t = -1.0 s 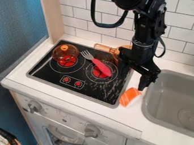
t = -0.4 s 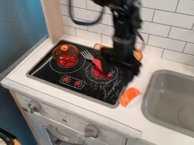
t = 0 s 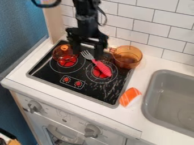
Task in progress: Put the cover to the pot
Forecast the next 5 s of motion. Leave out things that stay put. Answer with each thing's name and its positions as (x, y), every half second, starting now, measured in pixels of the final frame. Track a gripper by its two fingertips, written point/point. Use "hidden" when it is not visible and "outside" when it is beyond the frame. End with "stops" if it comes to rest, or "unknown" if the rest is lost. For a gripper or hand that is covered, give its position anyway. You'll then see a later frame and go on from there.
transparent orange pot lid: (65, 53) (65, 53) (65, 53) (65, 53) (65, 53) (62, 53) (61, 46) (81, 42) (111, 39) (122, 45) (126, 50)
black robot gripper: (75, 54)/(97, 59) (58, 48)/(77, 51) (48, 46)/(67, 48) (54, 51)/(70, 52) (58, 49)/(69, 49) (55, 49)/(66, 49) (54, 41)/(65, 42) (75, 38)/(86, 39) (105, 35)/(116, 36) (117, 41)/(127, 43) (121, 47)/(130, 49)

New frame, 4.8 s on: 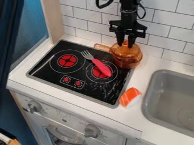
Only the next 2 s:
transparent orange pot lid: (125, 49) (127, 52) (129, 53) stops
black robot gripper: (120, 46)/(130, 48) (121, 48)/(131, 50) (124, 49)/(133, 52) (123, 50)/(136, 54) (121, 51)/(138, 56)

